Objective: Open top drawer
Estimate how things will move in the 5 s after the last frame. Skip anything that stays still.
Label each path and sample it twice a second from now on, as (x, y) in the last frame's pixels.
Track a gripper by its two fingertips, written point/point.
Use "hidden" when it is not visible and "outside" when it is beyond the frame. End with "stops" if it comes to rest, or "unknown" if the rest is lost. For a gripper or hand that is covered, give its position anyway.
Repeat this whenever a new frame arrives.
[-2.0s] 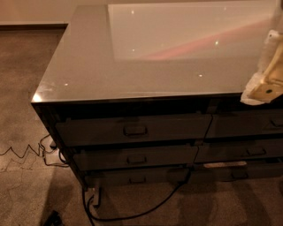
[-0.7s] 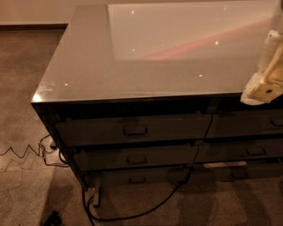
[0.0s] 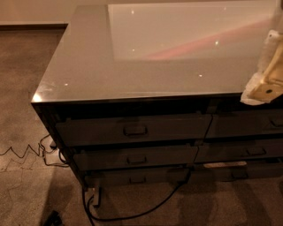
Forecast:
robot gripper: (250, 0)/(243, 101) (250, 0)/(243, 101) (250, 0)/(243, 101) (244, 1)/(238, 105) (228, 4)/(222, 115) (229, 16)/(224, 124) (237, 54)/(232, 152) (239, 88)/(233, 174) (229, 108)/(222, 183) (222, 108)/(216, 184) (204, 111)/(201, 188)

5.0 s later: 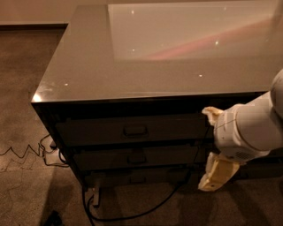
robot gripper: (204, 111)/(201, 188) (180, 117)/(183, 191) (168, 118)/(173, 186) (165, 115)/(167, 180) (164, 113)/(163, 173) (166, 113)/(160, 168) (170, 113)/(161, 163) (168, 110)/(160, 157) (169, 110)/(160, 155) (170, 112)/(160, 154) (171, 113)/(161, 145)

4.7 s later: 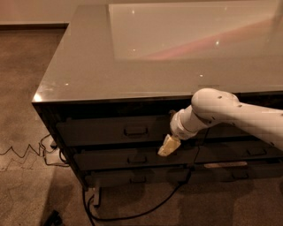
gray drawer: (134, 127) (134, 128) (134, 130) (134, 132) (134, 134) (134, 134) (134, 135) (134, 135) (134, 135) (134, 137) (135, 145)
green chip bag: hidden (132, 105) (132, 107) (132, 109) (132, 111) (132, 112) (132, 112) (132, 113) (132, 113) (132, 115) (133, 124)
robot gripper: (171, 112)/(160, 154) (171, 113)/(162, 141) (169, 117)/(164, 134) (167, 120)/(165, 131) (166, 122)/(165, 132) (162, 119)/(160, 140) (158, 117)/(156, 147) (157, 116)/(154, 154) (162, 120)/(158, 161) (166, 125)/(163, 162) (170, 140)/(168, 165)

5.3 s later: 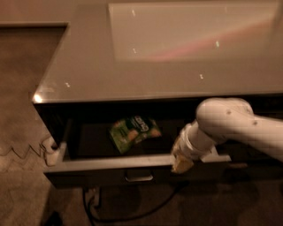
gray drawer: (136, 151) (136, 152) (136, 151) (135, 148) (135, 144) (135, 144) (135, 146) (136, 153) (137, 160) (137, 163) (137, 165)
green chip bag: (134, 132) (133, 132) (133, 131) (133, 128) (132, 123) (132, 123) (132, 125) (134, 135) (134, 143) (134, 146) (134, 148)
robot gripper: (172, 153)/(173, 171) (172, 153)/(172, 171) (171, 151)/(172, 169) (169, 146)/(169, 170) (165, 136)/(164, 177) (164, 138)/(166, 187) (165, 141)/(166, 185) (169, 156)/(170, 183) (169, 168)/(172, 189) (172, 173)/(174, 194) (176, 175)/(176, 206)

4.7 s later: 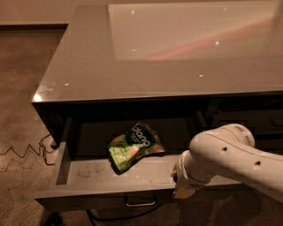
green chip bag: (134, 147) (134, 149) (134, 151) stops
robot gripper: (172, 174)/(174, 196) (178, 176)/(178, 211) (183, 177)/(181, 224) (196, 185)/(194, 224) (209, 193)/(207, 224) (213, 191)/(212, 224) (210, 184)/(209, 224) (208, 177)/(206, 224) (207, 176)/(204, 224) (197, 162)/(191, 224) (185, 153)/(179, 215)

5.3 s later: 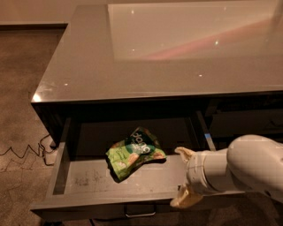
gray drawer: (138, 169) (138, 169) (138, 169) (138, 169) (138, 169) (138, 170) (138, 175) (138, 177) (138, 181) stops
green chip bag: (134, 153) (134, 153) (134, 153) (134, 153) (134, 153) (134, 155) (134, 159) (135, 162) (135, 166) stops
robot gripper: (176, 150)/(172, 204) (171, 154)/(169, 184) (166, 158)/(166, 164) (167, 161)/(167, 168) (168, 167)/(168, 175) (168, 174)/(168, 182) (169, 181)/(169, 188) (170, 182)/(170, 190) (173, 186)/(173, 194) (173, 181)/(172, 197) (173, 176)/(172, 200)

